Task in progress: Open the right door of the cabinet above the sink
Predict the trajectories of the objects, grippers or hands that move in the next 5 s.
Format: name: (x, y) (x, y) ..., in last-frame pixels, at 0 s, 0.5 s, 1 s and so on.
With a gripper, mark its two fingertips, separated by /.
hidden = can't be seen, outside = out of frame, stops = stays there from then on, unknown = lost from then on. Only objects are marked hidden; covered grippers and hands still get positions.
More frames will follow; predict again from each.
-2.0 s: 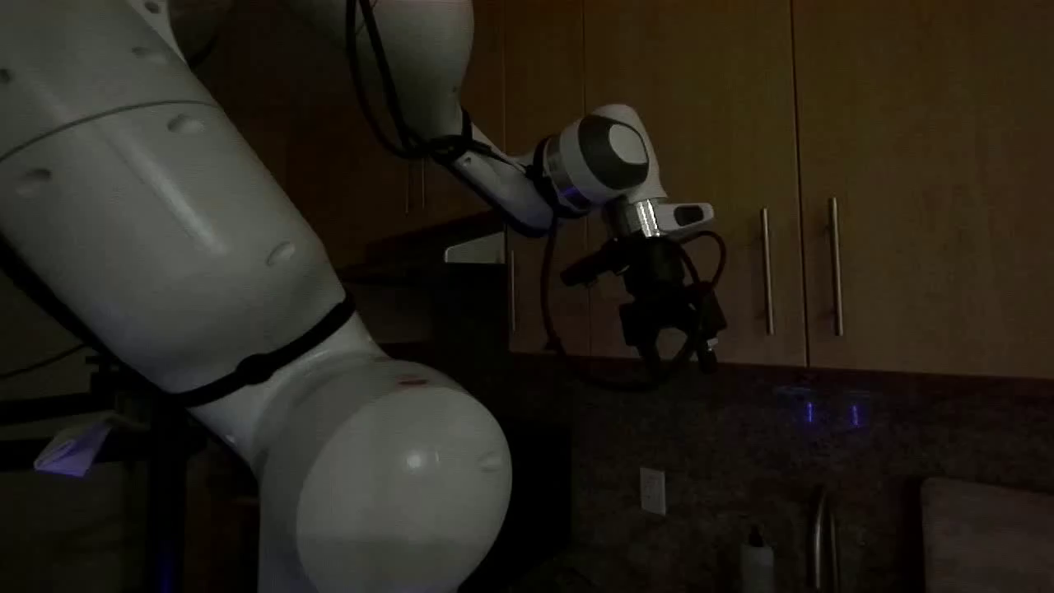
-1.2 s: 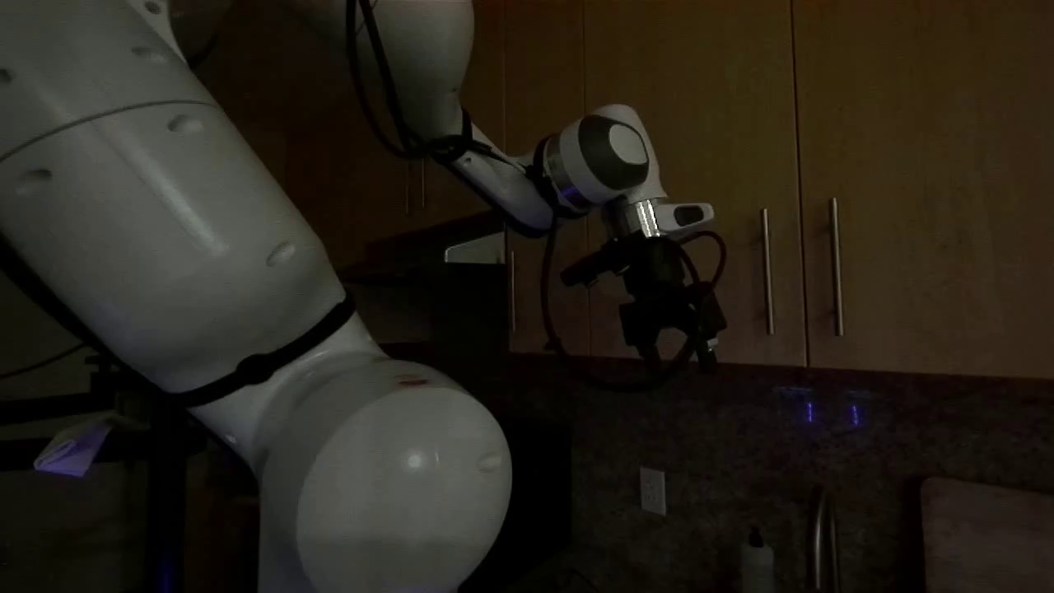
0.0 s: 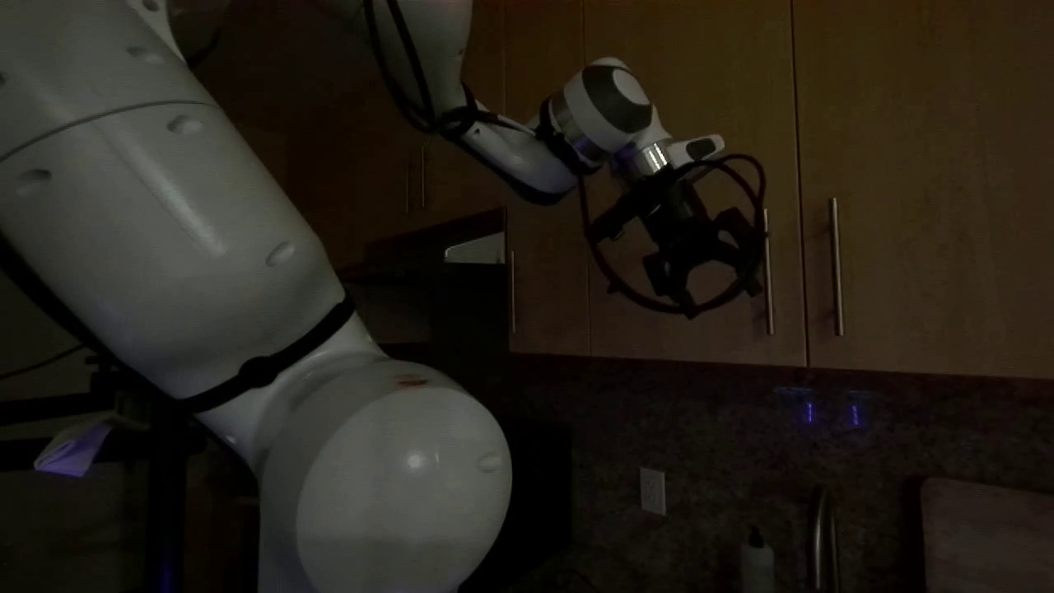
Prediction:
gripper: (755, 294)/(699, 316) (798, 217)/(733, 253) (795, 198)/(746, 228) (819, 191)/(759, 224) (846, 208)/(790, 234) (850, 224)/(801, 239) (867, 211)/(825, 229) (875, 220)/(833, 237) (888, 231)/(845, 249) (891, 242)/(847, 260) (891, 244)/(848, 260)

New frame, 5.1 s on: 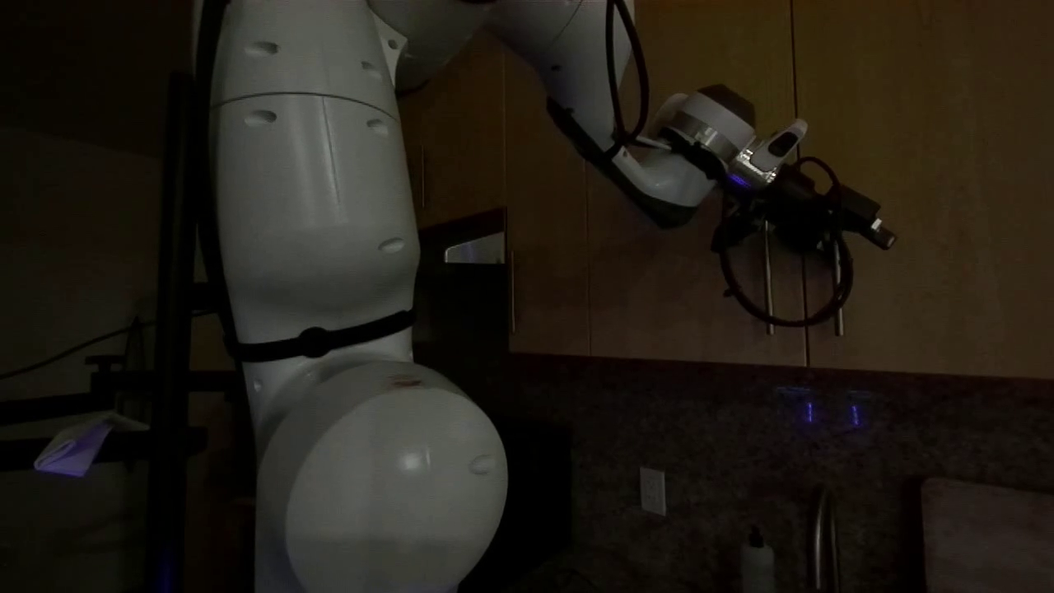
wooden cabinet door with metal handle: (930, 184) (930, 184) (930, 184) (931, 185) (932, 186) (934, 188) (937, 191) (944, 193) (952, 195) (976, 201) (1007, 207)
gripper: (891, 244)/(848, 260) (889, 246)/(848, 258) (893, 246)/(847, 257) (906, 241)/(849, 254) (921, 232)/(855, 251) (938, 229)/(862, 249) (960, 223)/(871, 246) (989, 214)/(883, 242) (1037, 203)/(910, 235) outside/(945, 225) outside/(995, 212)

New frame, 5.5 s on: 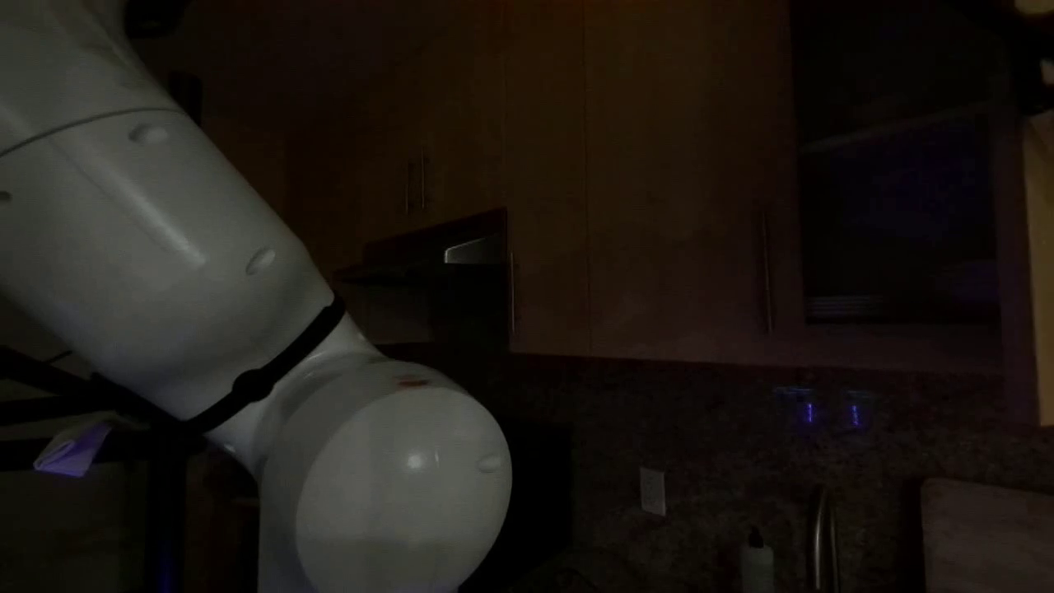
gripper: outside outside outside/(1023, 102) (922, 54)/(769, 134) (743, 98)/(661, 157) (742, 121)/(688, 162) (782, 138)/(744, 174) (826, 123)/(810, 164) (827, 130)/(824, 170) (838, 135)/(825, 176) (890, 116)/(865, 164)

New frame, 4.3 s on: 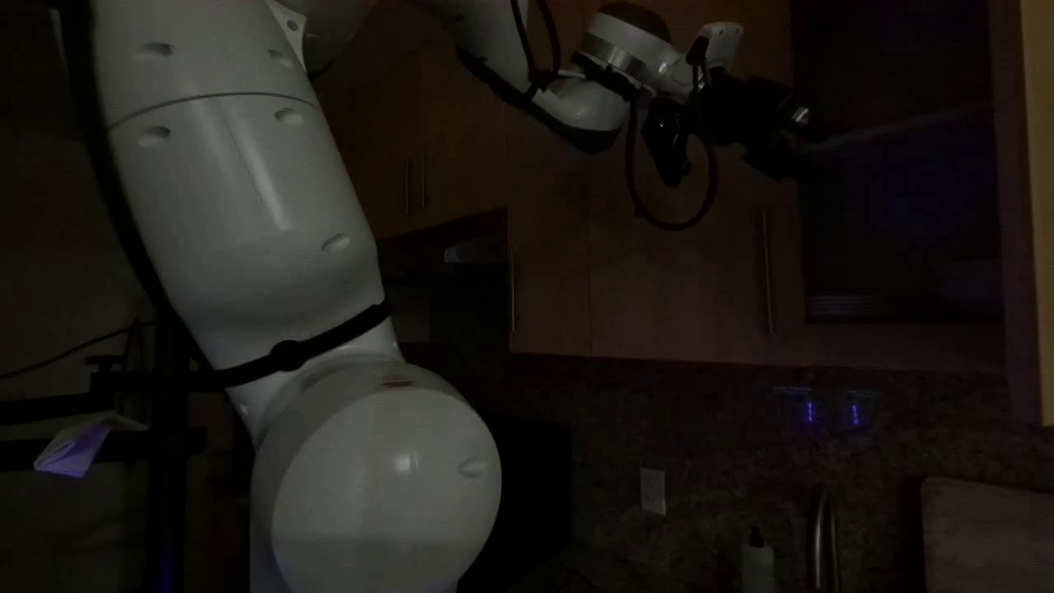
gripper: (830, 136)/(825, 176) (862, 128)/(842, 171) (924, 101)/(893, 152) (980, 77)/(933, 137) (1034, 46)/(968, 116) outside/(994, 105) outside/(1047, 87) outside outside outside outside

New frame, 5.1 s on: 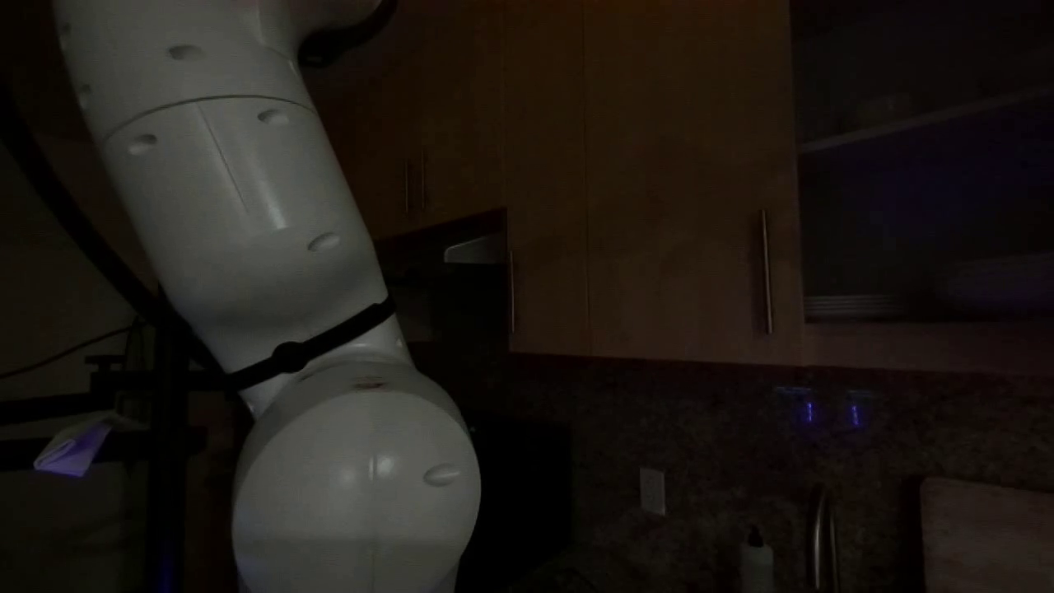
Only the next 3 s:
gripper: outside outside outside/(965, 137) (899, 177)/(806, 223) (762, 274)/(692, 290) (735, 299)/(672, 304) (748, 299)/(685, 303)

